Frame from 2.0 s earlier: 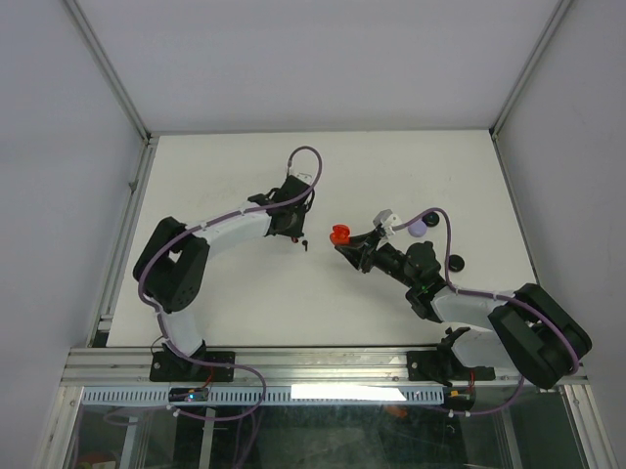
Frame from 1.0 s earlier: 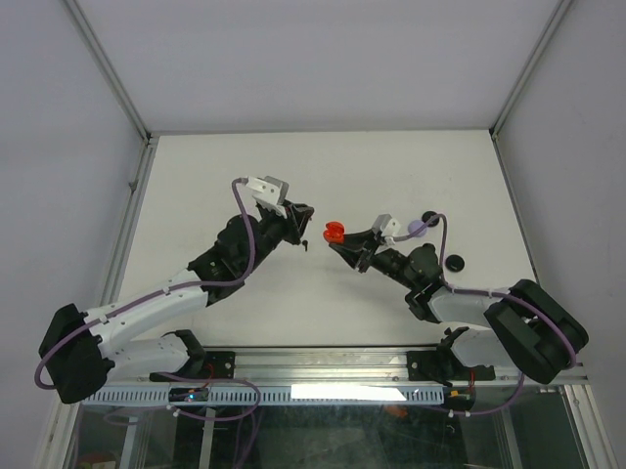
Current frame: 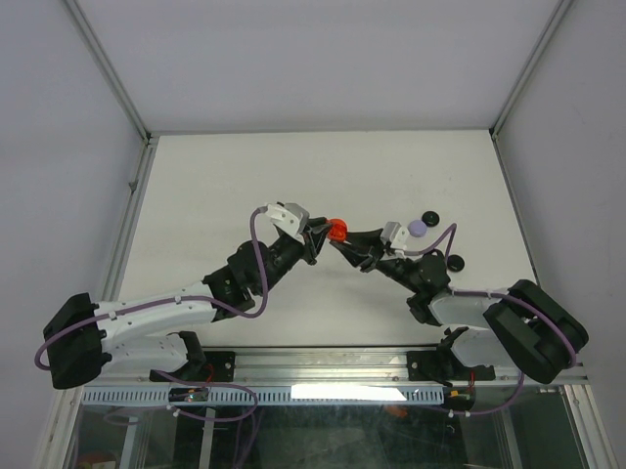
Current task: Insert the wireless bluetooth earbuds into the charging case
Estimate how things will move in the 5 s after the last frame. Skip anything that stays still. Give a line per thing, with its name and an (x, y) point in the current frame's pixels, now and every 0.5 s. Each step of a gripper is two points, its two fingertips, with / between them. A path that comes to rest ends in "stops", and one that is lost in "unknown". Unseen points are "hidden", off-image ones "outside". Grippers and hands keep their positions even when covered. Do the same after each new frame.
red charging case: (336, 230) (337, 231) (338, 231) (338, 231) (336, 232) (331, 237) (330, 237) (328, 244) (345, 232) (389, 236) (398, 241)
robot's left gripper: (327, 219)/(332, 222) (331, 222)/(335, 225) (332, 225)/(336, 228) (330, 222)/(343, 231) (312, 210)/(337, 226) (313, 213)/(332, 229) (332, 234)/(339, 246) (328, 229)/(333, 244) (275, 207)/(304, 217) (218, 210)/(256, 214) (197, 206)/(237, 207)
robot's right gripper: (331, 238)/(335, 232) (333, 239)/(336, 233) (333, 239)/(336, 233) (333, 239)/(336, 233) (332, 241)/(335, 235) (326, 246)/(328, 240) (325, 249)/(326, 242) (322, 251)/(324, 246) (340, 239)/(343, 236) (385, 242)/(389, 244) (393, 242)/(406, 249)

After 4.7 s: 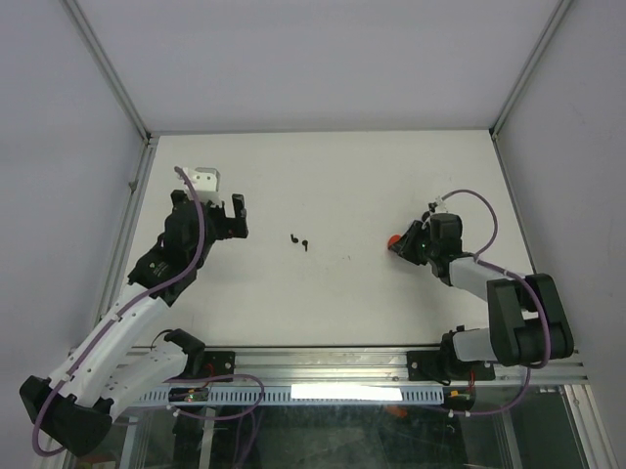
black charging case: hidden (455, 263) (455, 263) (455, 263) (454, 262) hidden hidden (329, 232) (309, 237) hidden hidden
robot's left gripper: (205, 208)/(244, 210) (196, 206)/(236, 207) (188, 207)/(228, 206) (187, 207)/(227, 207) (188, 207)/(228, 208) (198, 208)/(236, 211) (235, 219)/(266, 228) (260, 227)/(283, 233) (283, 229)/(295, 231) (295, 238)/(303, 239) (301, 242)/(304, 242)
robot's right gripper: (391, 248)/(396, 250) (397, 237)/(417, 246) (434, 238)/(462, 253) (445, 254)/(468, 268) (446, 259)/(462, 269) (433, 246)/(449, 253) (376, 225)/(391, 220) (333, 237)/(340, 220) (308, 251)/(306, 231) (305, 253)/(301, 234) (305, 253)/(301, 234)

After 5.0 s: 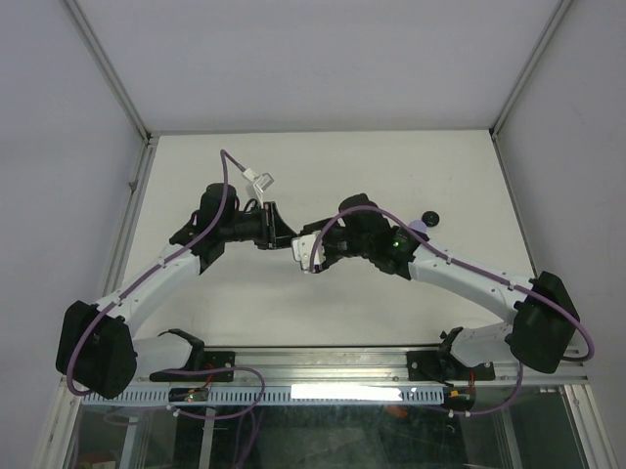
black charging case: hidden (288, 224) (283, 217) (288, 216) (298, 225) (303, 231) (304, 233) (305, 234) (308, 236) (309, 240) (309, 245)
robot's left gripper: (301, 241)/(304, 242) (290, 228)/(294, 229) (277, 214)/(281, 216) (284, 213)/(287, 217) (293, 223)/(295, 229) (301, 229)/(301, 235) (300, 230)/(301, 237) (302, 231)/(302, 238) (299, 227)/(303, 245) (298, 223)/(307, 246) (303, 223)/(310, 242)
robot's right gripper: (305, 254)/(301, 234) (307, 251)/(314, 213) (305, 233)/(328, 204) (301, 250)/(316, 219) (302, 241)/(309, 215) (302, 239)/(304, 226) (303, 239)/(303, 230) (301, 243)/(301, 232) (302, 244)/(302, 238) (307, 250)/(307, 243) (307, 256)/(307, 249)

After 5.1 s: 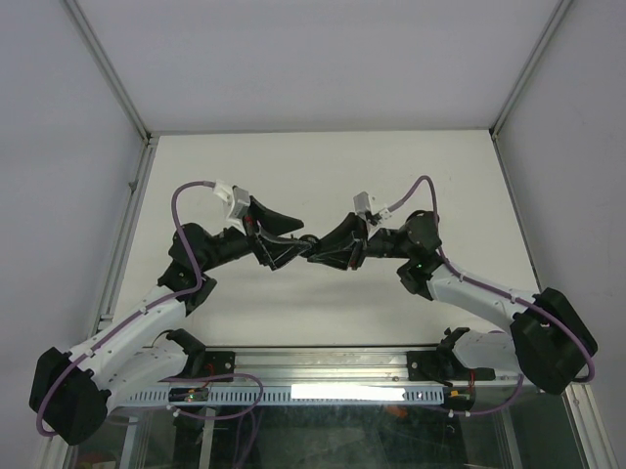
black charging case: (308, 245) (311, 249) (324, 250) (339, 245) (348, 241) stops
robot's left gripper: (302, 222)/(310, 241) (300, 220)/(311, 237) (281, 221)/(303, 230) (285, 229)/(310, 230) (300, 238)/(319, 241) (300, 242)/(314, 244) (301, 242)/(310, 244) (301, 243)/(306, 244) (306, 229)/(311, 230) (318, 219)/(323, 221) (334, 225)/(339, 228)
robot's right gripper: (307, 257)/(307, 250) (308, 261)/(307, 254) (321, 261)/(323, 255) (338, 255)/(342, 251) (344, 248)/(348, 244) (344, 248)/(349, 244) (344, 248)/(349, 244) (344, 249)/(348, 245) stops

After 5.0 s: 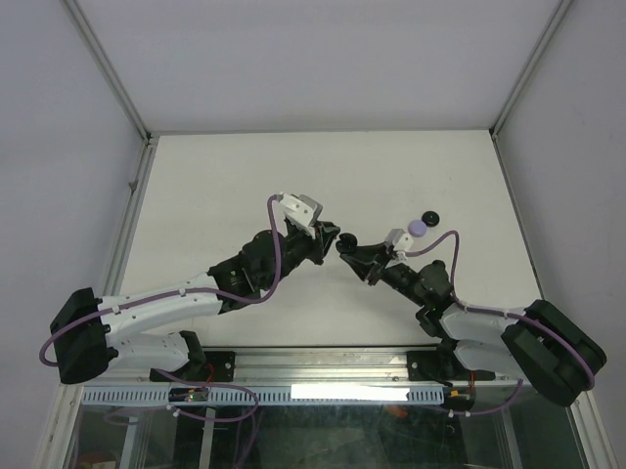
robot's left gripper: (334, 225)/(339, 228) (344, 234)/(348, 237) (344, 235)/(350, 239) (337, 234)/(354, 245) (313, 226)/(336, 236) (288, 216)/(311, 221) (296, 225)/(317, 229) (295, 233)/(316, 236) (288, 242)/(307, 244) (290, 238)/(304, 240) (290, 241)/(299, 243)

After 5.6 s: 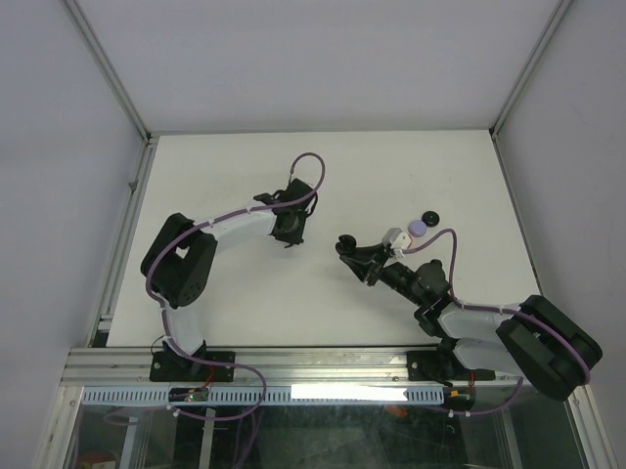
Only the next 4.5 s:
black charging case: (346, 244) (341, 244) (337, 233) stops
robot's left gripper: (291, 241)/(296, 242) (299, 218)/(304, 219) (315, 215)/(319, 217) (333, 222)/(336, 224) (332, 220)/(335, 222) (335, 224)/(338, 225) (335, 225)/(338, 226) (331, 225)/(335, 226) (330, 226)/(335, 227) (328, 229)/(335, 230)
robot's right gripper: (341, 254)/(345, 249) (338, 253)/(341, 248) (332, 241)/(336, 236) (326, 240)/(330, 234) stops

